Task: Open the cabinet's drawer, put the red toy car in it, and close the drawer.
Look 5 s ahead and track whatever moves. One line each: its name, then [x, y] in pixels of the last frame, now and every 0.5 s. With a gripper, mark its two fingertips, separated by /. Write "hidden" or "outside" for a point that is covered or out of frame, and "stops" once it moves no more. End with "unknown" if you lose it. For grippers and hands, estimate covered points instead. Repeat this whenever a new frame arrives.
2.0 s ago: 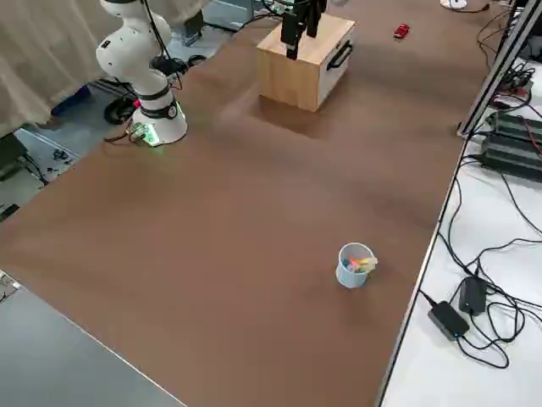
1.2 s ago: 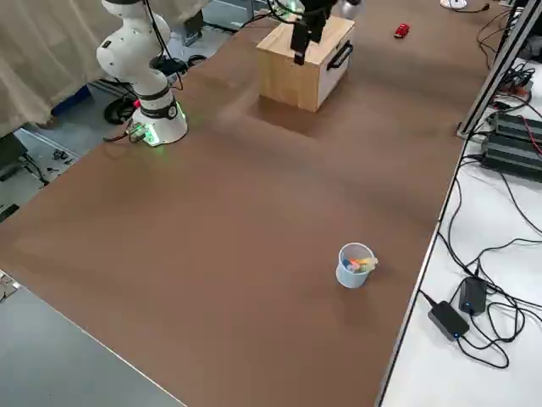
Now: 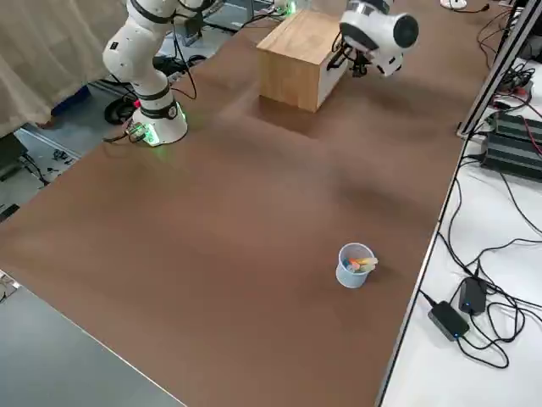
robot's left gripper: outside [362, 7]/[362, 7] [356, 19]/[356, 19] stops
robot's right gripper: [352, 68]/[355, 40] [358, 65]/[357, 37] [356, 72]/[354, 47] [350, 76]/[350, 53] [342, 74]/[343, 51] [339, 75]/[341, 53] [336, 72]/[338, 50] [335, 72]/[337, 49] [334, 70]/[337, 50] [335, 65]/[336, 54] [336, 63]/[337, 55]

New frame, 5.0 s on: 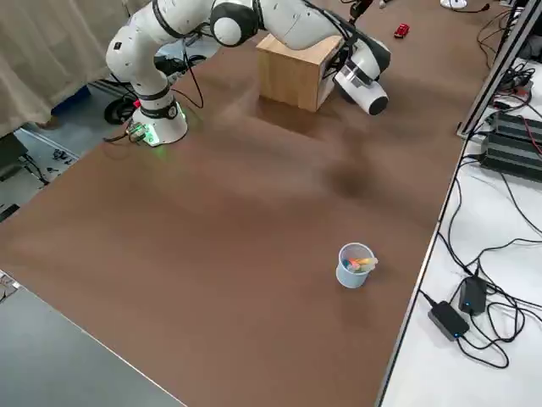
wooden drawer with black handle: [322, 55] [322, 55] [322, 55] [325, 56] [332, 58] [338, 60] [342, 62] [346, 63] stops
robot's left gripper: [352, 21]/[352, 21] [352, 21]/[352, 21] [352, 21]/[352, 21] [352, 21]/[353, 21] [353, 21]/[353, 21] [353, 21]/[353, 21] [352, 21]/[352, 21] [352, 21]/[352, 21] [352, 21]/[352, 21] [366, 16]/[366, 16] outside
robot's right gripper: [336, 63]/[337, 55] [336, 63]/[337, 58] [336, 63]/[337, 58] [340, 64]/[341, 59] [350, 67]/[351, 62] [358, 69]/[359, 64] [368, 69]/[369, 66] [368, 74]/[370, 64] [371, 77]/[376, 54] [380, 81]/[386, 57] [369, 105]/[374, 78]

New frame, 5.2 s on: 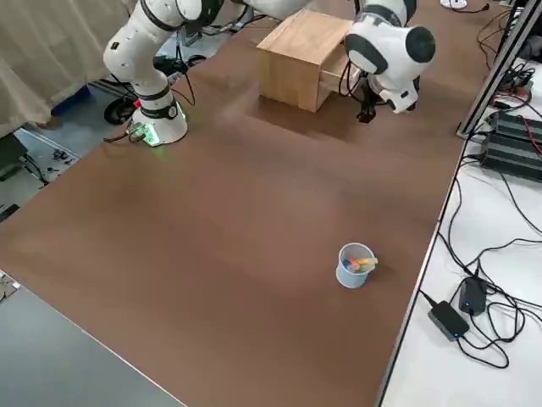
red toy car: hidden hidden hidden hidden hidden [403, 29] [412, 17] [404, 15] [387, 22] [371, 31] [355, 39]
robot's left gripper: outside outside [419, 7]/[402, 2] [413, 24]/[397, 18] [412, 27]/[396, 21] [409, 29]/[401, 26] [421, 16]/[413, 14] [414, 13]/[405, 11] [388, 20]/[379, 17] [368, 30]/[359, 25] [362, 38]/[353, 34]
robot's right gripper: [360, 115]/[364, 87] [341, 125]/[347, 98] [340, 133]/[349, 108] [347, 128]/[358, 106] [346, 102]/[361, 82] [330, 72]/[345, 51] [314, 69]/[332, 48] [308, 71]/[327, 50] [309, 69]/[328, 49] [312, 69]/[329, 49] [313, 75]/[330, 55]

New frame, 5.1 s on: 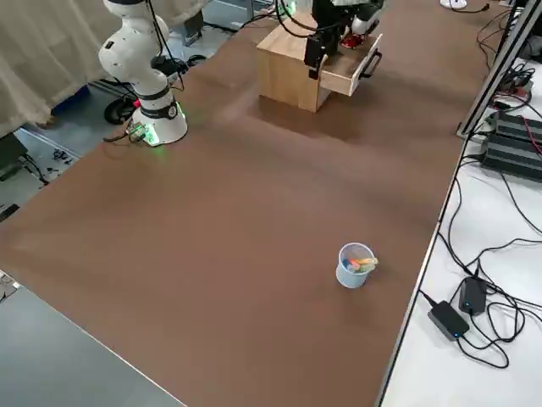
wooden drawer with black handle: [348, 64] [348, 64] [348, 64] [348, 64] [348, 64] [348, 64] [346, 63] [343, 63] [335, 60] [326, 56] [322, 55]
red toy car: [352, 41] [351, 50] [350, 58] [350, 58] [350, 58] [350, 58] [348, 58] [347, 58] hidden hidden hidden
robot's left gripper: [359, 40]/[350, 36] [357, 50]/[348, 45] [364, 46]/[346, 37] [379, 20]/[361, 12] outside outside outside outside outside stops
robot's right gripper: [315, 77]/[331, 57] [341, 94]/[351, 74] [360, 95]/[369, 73] [366, 93]/[377, 72] [380, 72]/[385, 63] [376, 72]/[378, 69] [363, 72]/[363, 71] [358, 72]/[358, 72] [350, 69]/[350, 68] [335, 64]/[335, 63] [329, 61]/[329, 61]

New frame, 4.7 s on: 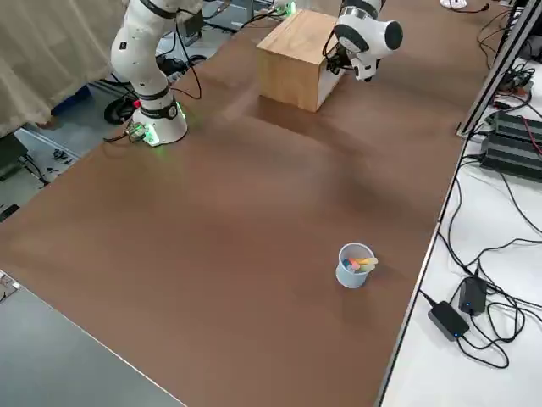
robot's right gripper: [330, 62]/[330, 61] [328, 63]/[330, 59] [343, 84]/[354, 62] [347, 120]/[361, 97] [345, 136]/[362, 113] [348, 120]/[367, 98] [332, 66]/[348, 43] [317, 63]/[333, 40] [317, 68]/[333, 48] stops

